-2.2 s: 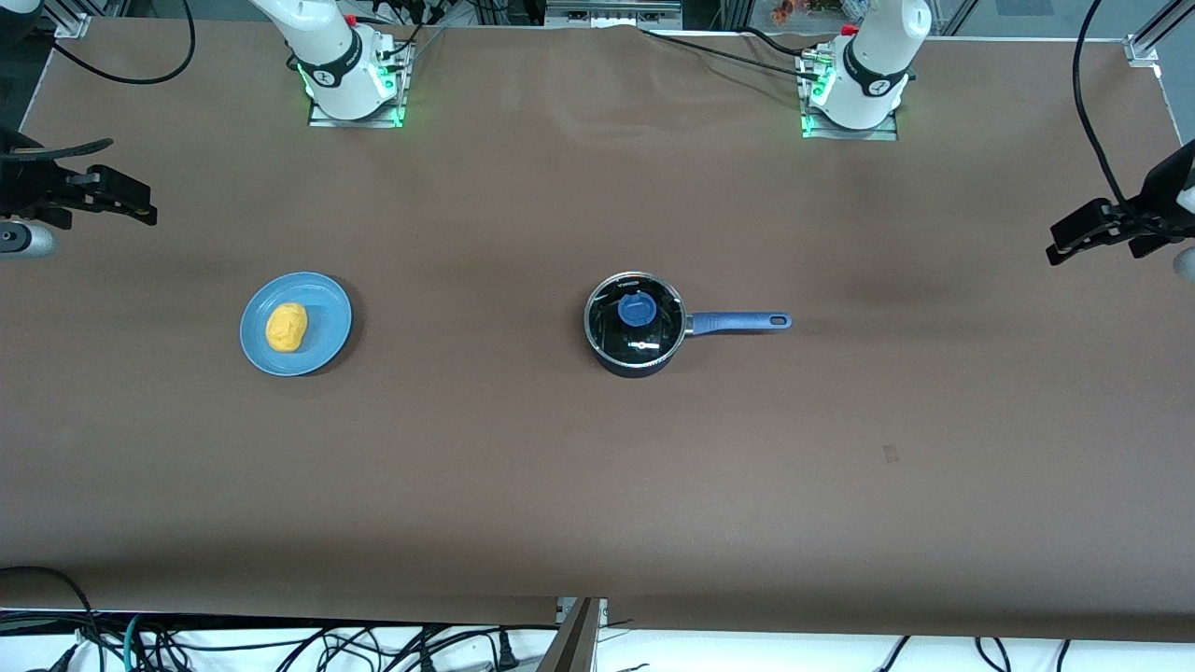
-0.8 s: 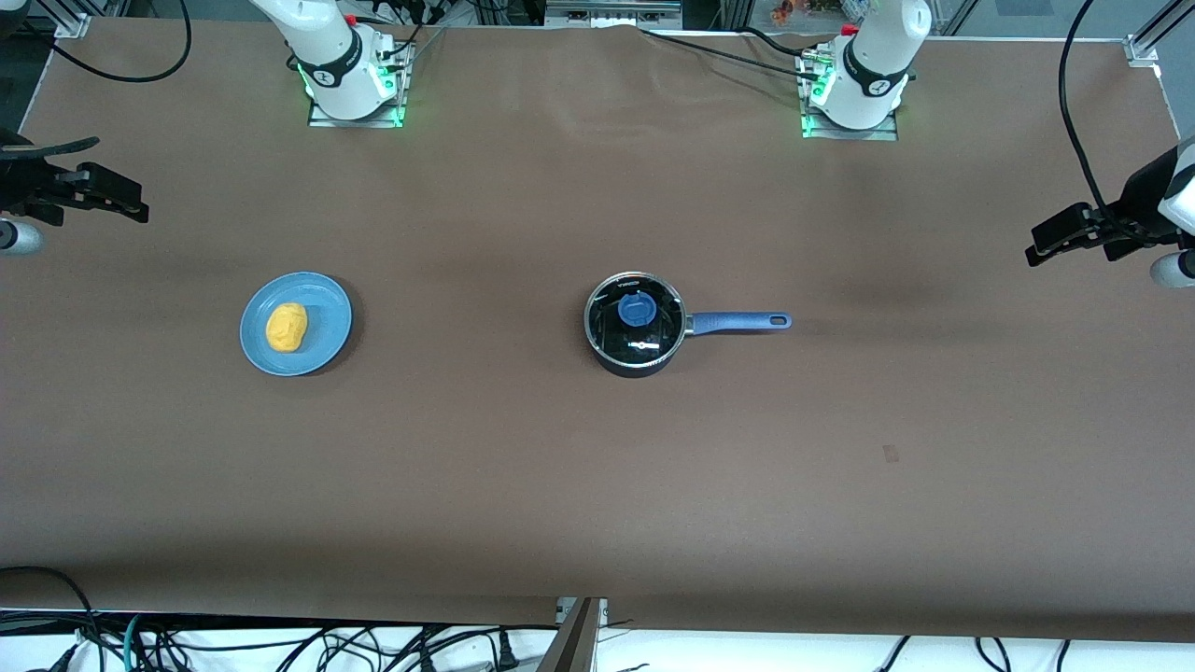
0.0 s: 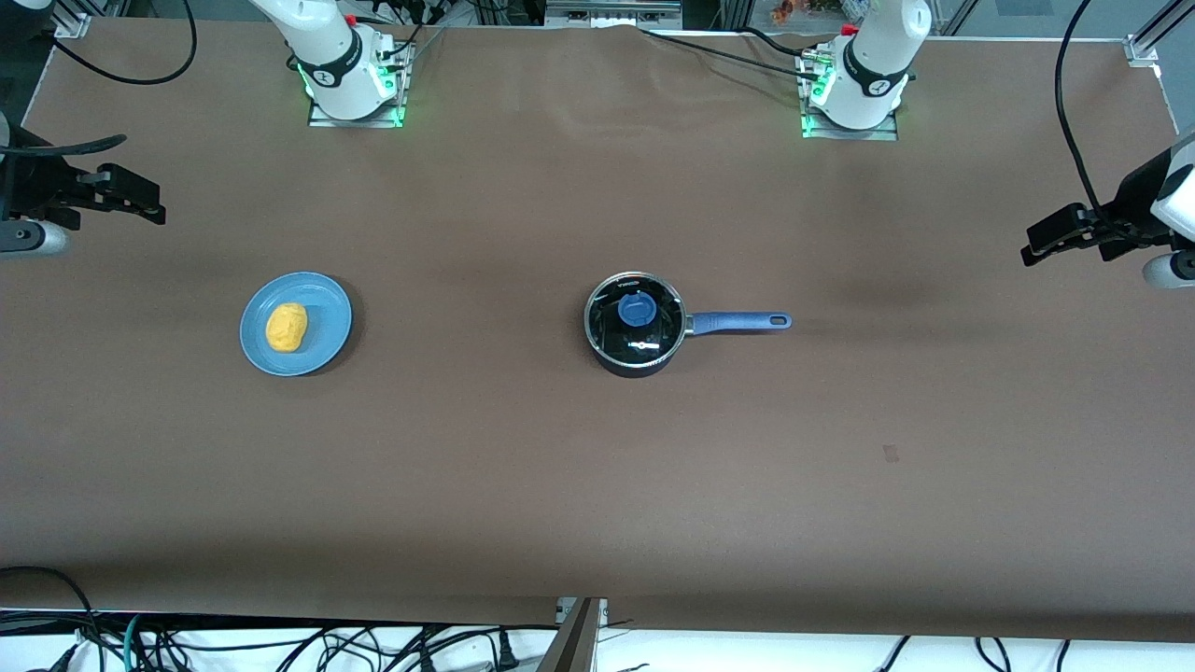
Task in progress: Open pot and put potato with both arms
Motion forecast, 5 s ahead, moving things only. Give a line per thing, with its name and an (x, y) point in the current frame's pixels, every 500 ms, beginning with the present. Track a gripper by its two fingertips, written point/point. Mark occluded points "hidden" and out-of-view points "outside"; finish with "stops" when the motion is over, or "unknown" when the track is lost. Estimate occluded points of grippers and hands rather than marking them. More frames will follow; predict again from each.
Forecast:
glass lid with blue knob: (635, 317) (635, 317) (635, 317) (635, 317) (635, 317) (635, 317) (635, 317) (635, 318) (644, 321) (735, 328) (834, 336)
robot's left gripper: (1026, 259)/(1099, 253) (1022, 259)/(1094, 253) (1013, 260)/(1085, 256) (931, 297)/(999, 292) (776, 316)/(838, 306) (636, 322)/(690, 307) (615, 317)/(666, 303) (616, 318)/(661, 305) (627, 321)/(654, 312) (675, 341)/(701, 331) (820, 350)/(850, 344)
robot's right gripper: (81, 222)/(159, 217) (84, 223)/(162, 217) (84, 224)/(162, 219) (83, 226)/(162, 221) (87, 226)/(166, 222) (94, 226)/(172, 223) (93, 227)/(171, 224) (111, 244)/(186, 241) (129, 259)/(201, 256) (151, 300)/(216, 299) (208, 338)/(263, 343)

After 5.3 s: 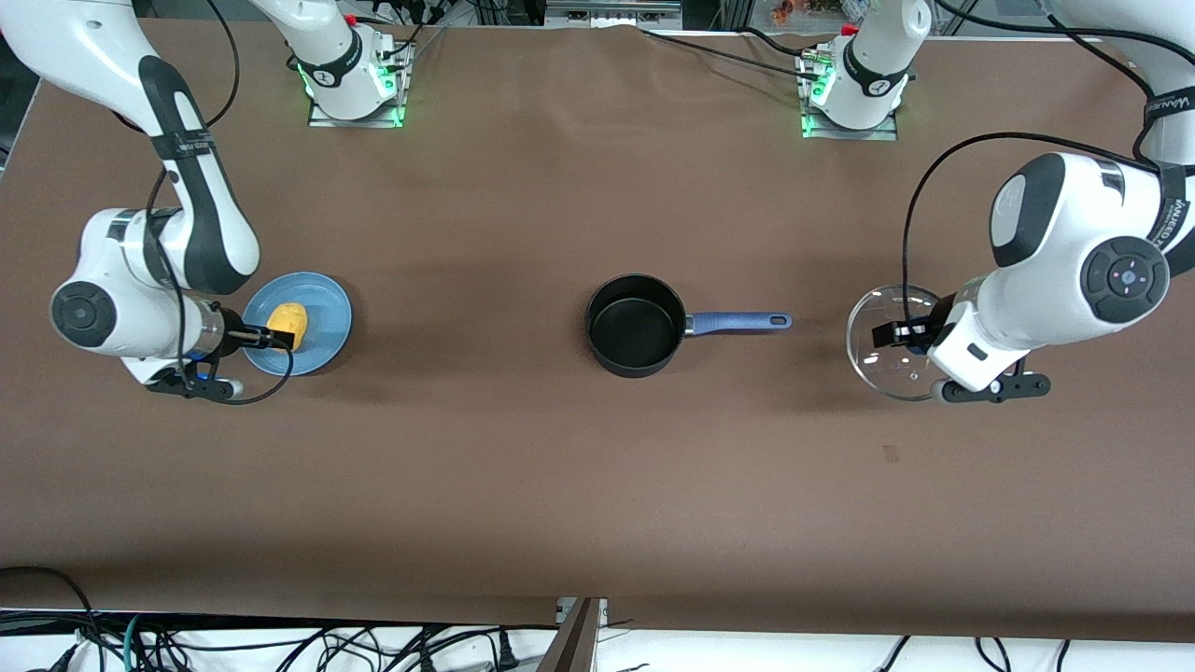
yellow potato: (286, 327) (286, 327) (286, 326) (308, 322) (390, 320) (472, 319) (554, 319) (631, 319) stops
robot's left gripper: (892, 341)/(923, 338) (880, 325)/(908, 326) (875, 327)/(914, 329) (938, 355)/(998, 355) (1006, 328)/(1076, 322) (1038, 321)/(1107, 313) (1041, 323)/(1111, 314) (1044, 322)/(1114, 313) (1040, 324)/(1109, 315) (1032, 330)/(1100, 321) (1033, 332)/(1101, 324)
robot's right gripper: (236, 335)/(287, 341) (252, 331)/(300, 339) (266, 327)/(305, 333) (265, 325)/(294, 330) (322, 331)/(356, 332) (501, 317)/(536, 319) (597, 320)/(628, 324) (613, 314)/(644, 317) (606, 313)/(652, 317) (544, 333)/(601, 333) (358, 339)/(425, 334)

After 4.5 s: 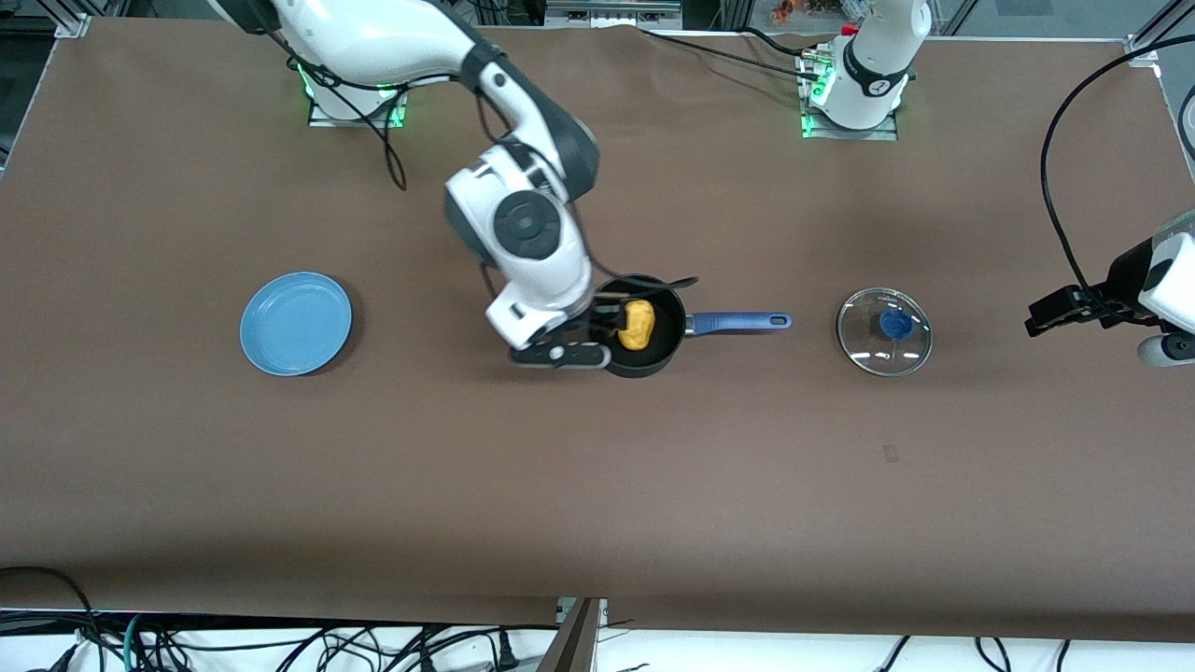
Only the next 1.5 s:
robot's right gripper: (550, 331)/(606, 332) (368, 340)/(434, 335) (163, 313)/(240, 307) (105, 247)/(184, 245)

